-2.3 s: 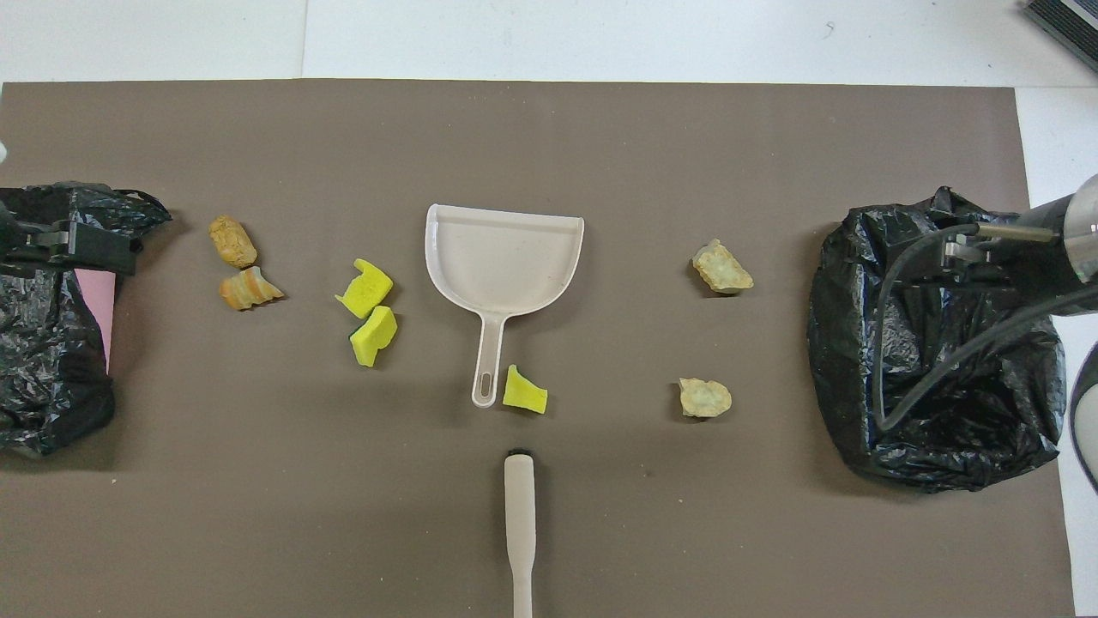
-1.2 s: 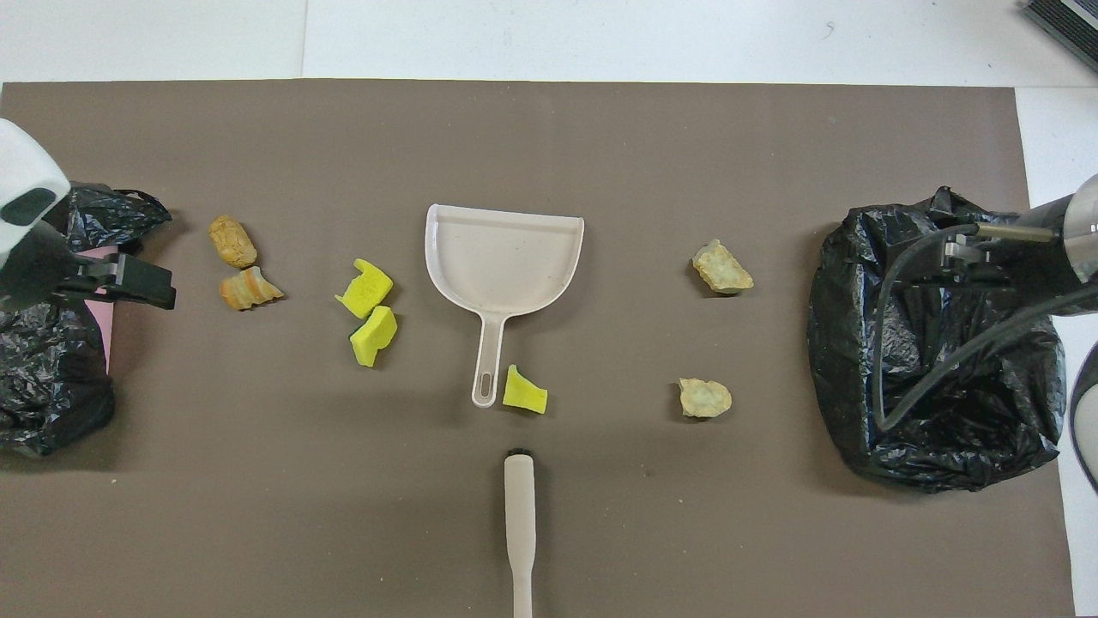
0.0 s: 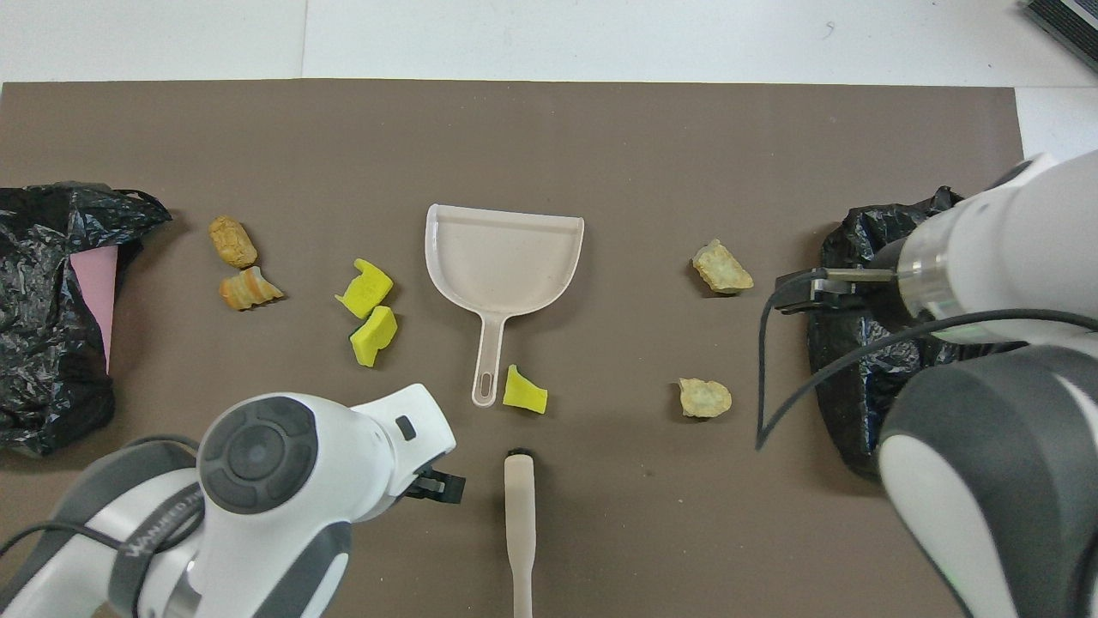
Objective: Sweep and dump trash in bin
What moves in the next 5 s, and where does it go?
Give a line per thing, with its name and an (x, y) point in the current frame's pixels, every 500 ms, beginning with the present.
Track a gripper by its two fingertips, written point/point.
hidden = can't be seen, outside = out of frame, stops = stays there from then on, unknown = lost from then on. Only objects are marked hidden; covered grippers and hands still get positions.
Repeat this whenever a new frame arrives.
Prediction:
beige dustpan: (501, 275) (501, 275) (501, 275) (496, 275) (491, 275) (488, 272) (481, 263) (462, 265) (449, 330) (458, 370) (475, 376)
beige hand brush: (520, 539) (520, 539) (520, 539) (525, 538) (503, 533) (424, 505) (338, 465) (264, 409) (189, 330) (196, 302) (280, 319)
golden-brown nugget: (232, 240) (232, 240) (232, 240) (232, 240) (232, 240) (232, 240) (232, 240) (232, 240) (232, 240) (248, 242) (321, 256)
striped orange pastry piece: (250, 288) (250, 288) (250, 288) (250, 288) (250, 288) (250, 288) (250, 288) (250, 288) (250, 288) (263, 290) (331, 303)
notched yellow sponge piece: (364, 288) (364, 288) (364, 288) (364, 288) (364, 288) (364, 288) (364, 288) (364, 288) (364, 288) (364, 288) (392, 287)
robot's left gripper: (515, 553)/(448, 536) (548, 610)/(483, 591) (549, 616)/(490, 597) (526, 598)/(508, 593) (476, 576)/(457, 574) (405, 554)/(385, 554) (314, 487)/(293, 491) (225, 388)/(205, 392) (172, 338)/(152, 340) (221, 341)/(203, 342) (334, 371)/(317, 369)
robot's right gripper: (704, 296)/(626, 296) (577, 316)/(507, 318) (515, 334)/(458, 338) (499, 336)/(469, 338) (507, 338)/(467, 338) (497, 339)/(476, 339) (497, 325)/(474, 329) (512, 344)/(495, 360) (522, 378)/(513, 398) (542, 391)/(534, 412) (559, 397)/(550, 417)

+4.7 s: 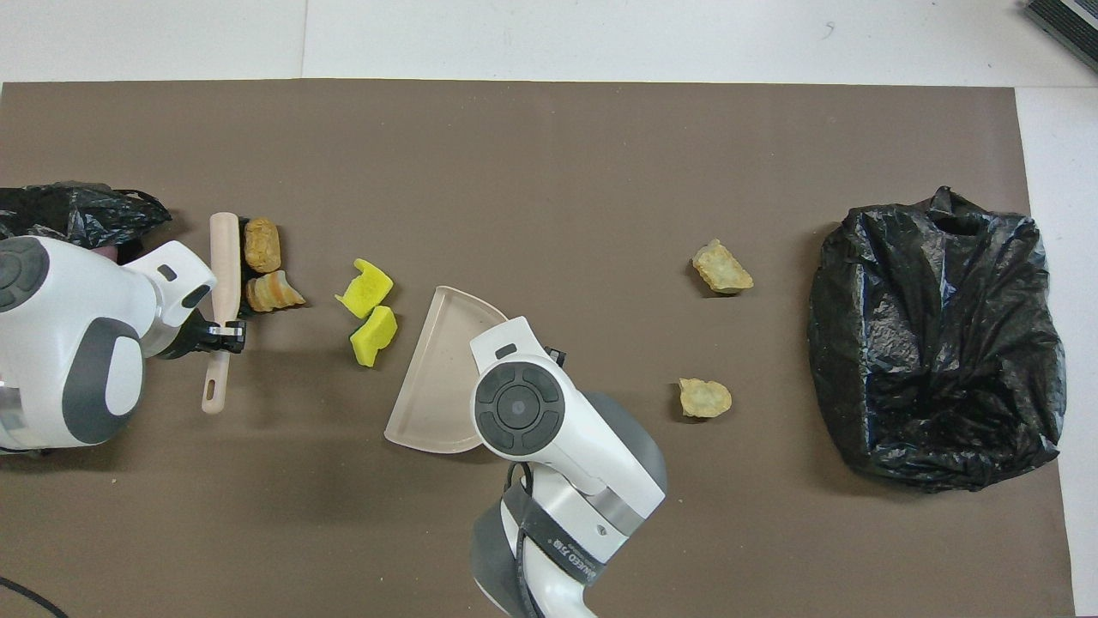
beige dustpan: (467, 376) (482, 376) (485, 373) (487, 362) (500, 320) (598, 291) (770, 275) (956, 304) (1005, 337) stops
beige hand brush: (223, 304) (326, 331) (402, 378) (395, 373) (324, 360) (364, 422) (448, 476) (479, 504) stops
golden-brown nugget: (261, 244) (369, 266) (453, 307) (477, 309) (492, 265) (575, 235) (727, 226) (915, 254) (972, 286) stops
striped orange pastry piece: (273, 292) (377, 312) (451, 355) (472, 359) (487, 319) (574, 291) (735, 284) (918, 311) (971, 340) (970, 335) (967, 331)
notched yellow sponge piece: (364, 288) (414, 287) (483, 324) (504, 327) (518, 286) (615, 255) (777, 240) (963, 272) (1020, 307) stops
yellow sponge piece: (372, 335) (401, 343) (458, 394) (477, 399) (491, 360) (586, 334) (761, 325) (940, 353) (988, 382) (982, 376) (973, 370)
robot's left gripper: (271, 348)/(253, 348) (375, 400)/(358, 397) (424, 431)/(407, 427) (355, 386)/(338, 385) (341, 414)/(322, 414) (415, 486)/(395, 489) (493, 544)/(474, 547) (499, 510)/(449, 521) (429, 411)/(360, 423) (309, 326)/(235, 338) (199, 277)/(118, 285)
robot's right gripper: (552, 392)/(544, 413) (561, 396)/(552, 416) (562, 396)/(553, 416) (559, 388)/(550, 408) (606, 334)/(596, 355) (778, 289)/(773, 313) (969, 288)/(966, 313) (1096, 328)/(1091, 352) outside outside outside

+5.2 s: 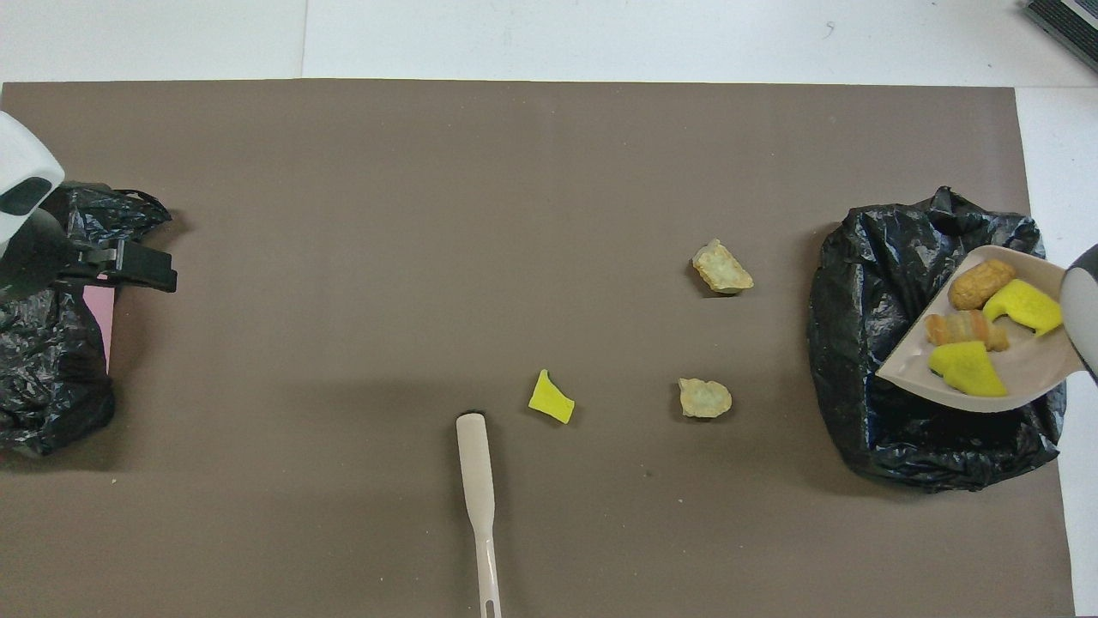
beige dustpan: (999, 333) (1002, 339) (1021, 333) (1042, 326) (1052, 317) (989, 274) (818, 242) (655, 218) (555, 221) (494, 247) (491, 257)
golden-brown nugget: (980, 283) (944, 271) (938, 268) (938, 268) (938, 268) (938, 268) hidden hidden (938, 268) stops
striped orange pastry piece: (964, 330) (924, 319) (921, 311) (927, 310) (934, 324) (935, 324) hidden hidden (935, 324) stops
notched yellow sponge piece: (1023, 306) (990, 303) (987, 281) (989, 264) (992, 268) hidden (993, 304) stops
yellow sponge piece: (968, 367) (904, 350) (894, 341) (898, 353) (909, 409) stops
robot's left gripper: (162, 277)/(74, 280) (147, 288)/(55, 291) stops
robot's right gripper: outside outside outside outside outside outside (927, 276)/(909, 299) (716, 284)/(693, 297) (571, 288)/(547, 290) (504, 313)/(483, 313) (500, 320)/(479, 320)

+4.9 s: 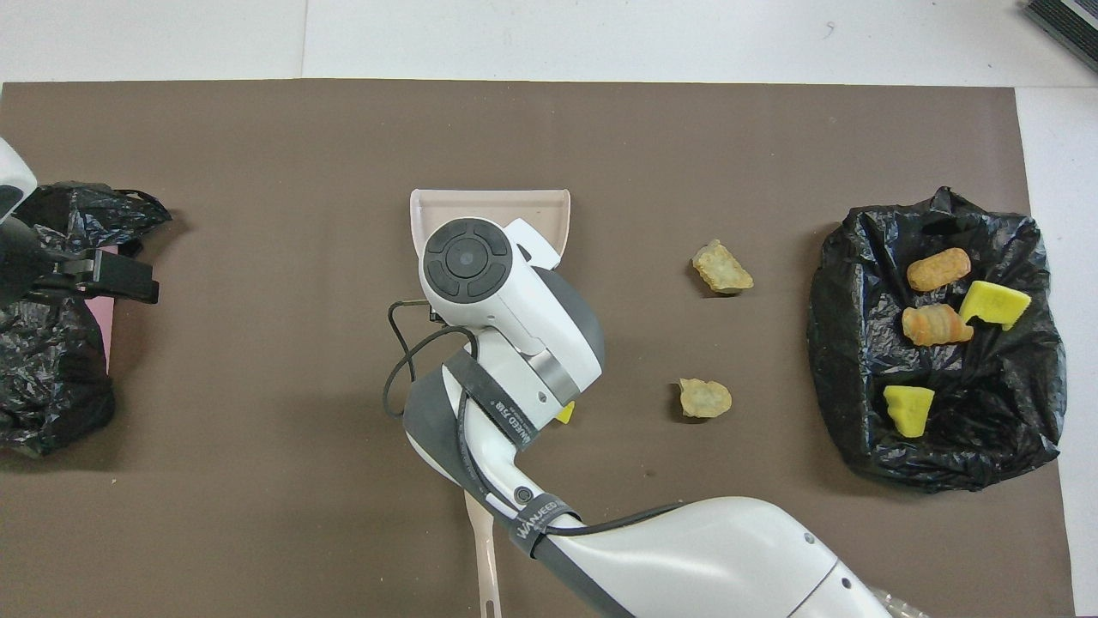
beige dustpan: (491, 256) (491, 262) (491, 264) (491, 264) (491, 264) (491, 264) (491, 264) (492, 263) (486, 246) (464, 214) (434, 207)
beige hand brush: (480, 506) (480, 506) (480, 506) (480, 506) (480, 506) (480, 506) (480, 506) (481, 506) (514, 504) (597, 494) (677, 476)
robot's left gripper: (142, 288)/(50, 291) (142, 288)/(50, 291) (142, 288)/(50, 291) (159, 281)/(68, 282) (258, 272)/(174, 267) (396, 287)/(321, 282) (506, 326)/(440, 322) (512, 339)/(464, 336) (492, 329)/(471, 328) (461, 286)/(438, 284) (413, 286)/(391, 279)
robot's right gripper: (500, 319)/(478, 319) (499, 324)/(476, 323) (513, 325)/(462, 324) (518, 436)/(459, 440) (510, 538)/(456, 548) (513, 567)/(463, 577) (512, 577)/(466, 585) (498, 581)/(479, 583) (508, 590)/(488, 591) (590, 576)/(571, 571) (686, 542)/(667, 534)

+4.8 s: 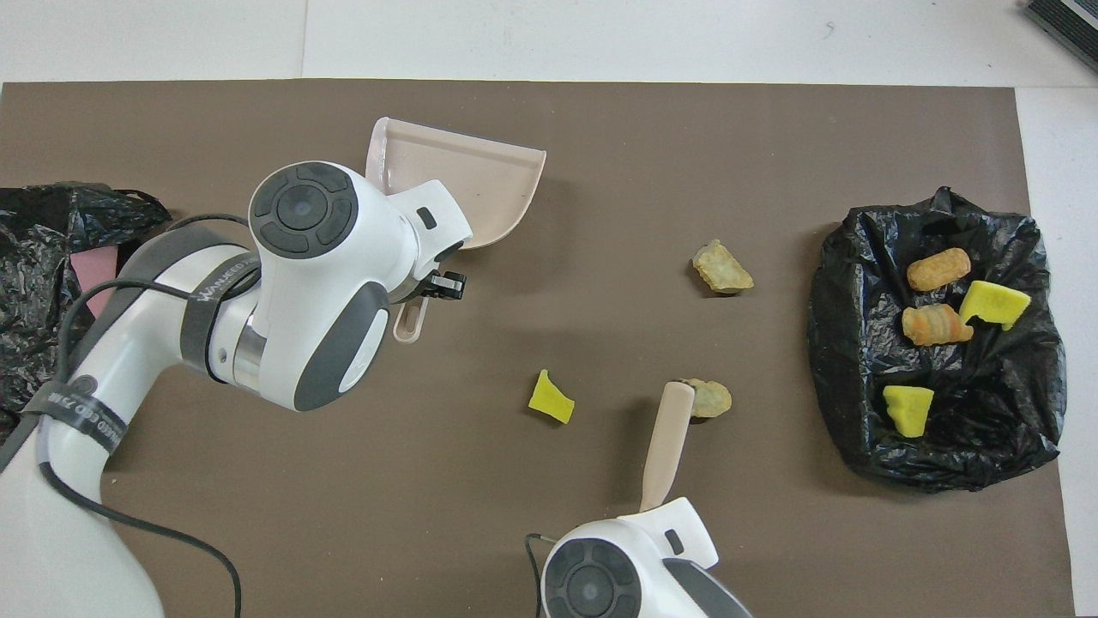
beige dustpan: (448, 199) (413, 217) (383, 250) (372, 306) (408, 360) (431, 380) (443, 381) (455, 388) (458, 390) (460, 393) (470, 387)
beige hand brush: (657, 484) (705, 464) (714, 443) (658, 410) (646, 352) (702, 280) (762, 244) (738, 278) (670, 350) (607, 393) (549, 405)
small yellow sponge wedge: (551, 398) (551, 398) (551, 398) (550, 399) (547, 401) (546, 402) (546, 402) (550, 403) (551, 403) (548, 438) (524, 443)
tan bread chunk: (721, 268) (721, 268) (721, 268) (721, 268) (721, 268) (721, 268) (721, 268) (706, 274) (639, 337) (576, 372) (533, 375)
pale yellow food scrap: (703, 398) (703, 398) (684, 397) (626, 392) (598, 389) (588, 388) (588, 388) (590, 388) (590, 388) (565, 419) (535, 424)
robot's left gripper: (430, 285)/(408, 280) (366, 292)/(346, 280) (286, 310)/(273, 291) (254, 354)/(246, 332) (298, 401)/(294, 379) (340, 406)/(337, 385) (346, 409)/(342, 387) (360, 420)/(357, 398) (363, 423)/(360, 401) (364, 426)/(361, 405) (381, 418)/(378, 396)
robot's right gripper: (645, 556)/(627, 548) (708, 536)/(689, 529) (722, 508)/(704, 502) (632, 480)/(615, 475) (628, 432)/(609, 432) (734, 323)/(715, 327) (819, 280)/(800, 286) (773, 323)/(756, 329) (695, 409)/(677, 413) (620, 463)/(602, 463) (553, 478)/(534, 476)

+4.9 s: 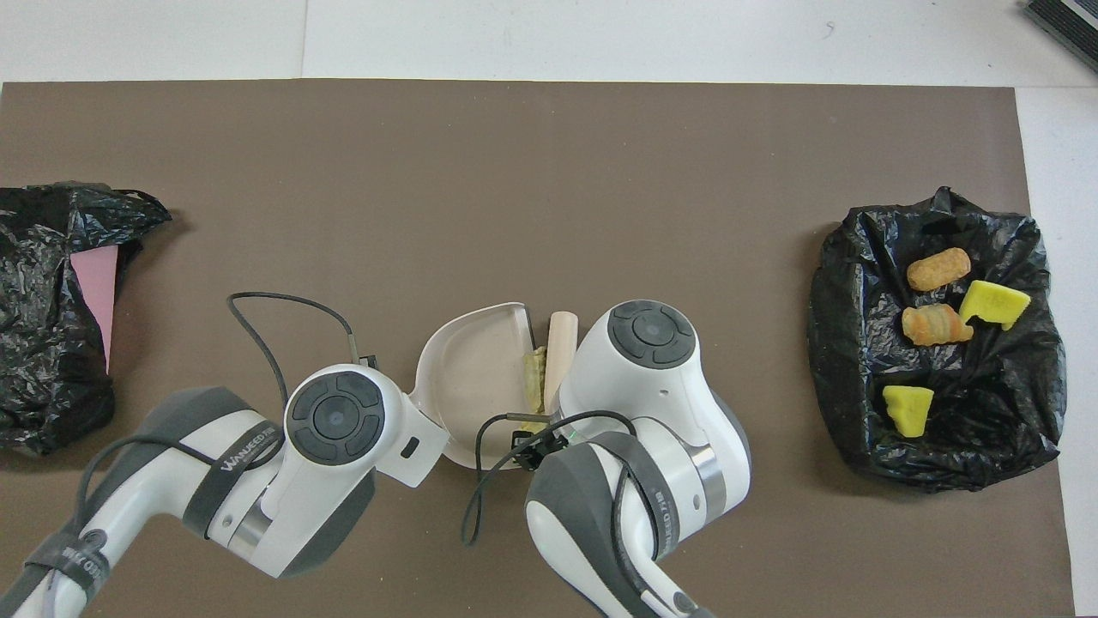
beige dustpan: (470, 388) (472, 381) (450, 355) (409, 301) (320, 277) (184, 260) (30, 267) (3, 288) hidden hidden hidden
beige hand brush: (552, 405) (525, 400) (556, 395) (541, 478) (531, 526) (529, 548) stops
small yellow sponge wedge: (528, 443) (488, 446) (487, 417) (434, 365) (332, 345) (185, 331) (25, 342) (2, 360) hidden hidden (2, 343)
tan bread chunk: (539, 376) (492, 369) (467, 344) (423, 291) (339, 266) (203, 250) (45, 261) hidden hidden hidden (48, 294)
pale yellow food scrap: (535, 424) hidden (511, 395) (467, 339) (377, 322) (238, 309) (81, 321) hidden hidden hidden (43, 354)
robot's left gripper: (378, 420)/(375, 398) (387, 413)/(383, 391) (359, 384)/(355, 363) (308, 334)/(305, 313) (218, 303)/(215, 279) (72, 292)/(72, 267) outside outside outside outside outside
robot's right gripper: (560, 476)/(541, 474) (525, 481)/(506, 478) (568, 477)/(548, 476) (558, 552)/(537, 554) outside outside outside outside (557, 582)/(501, 578) (661, 450)/(587, 438) (811, 347)/(727, 343)

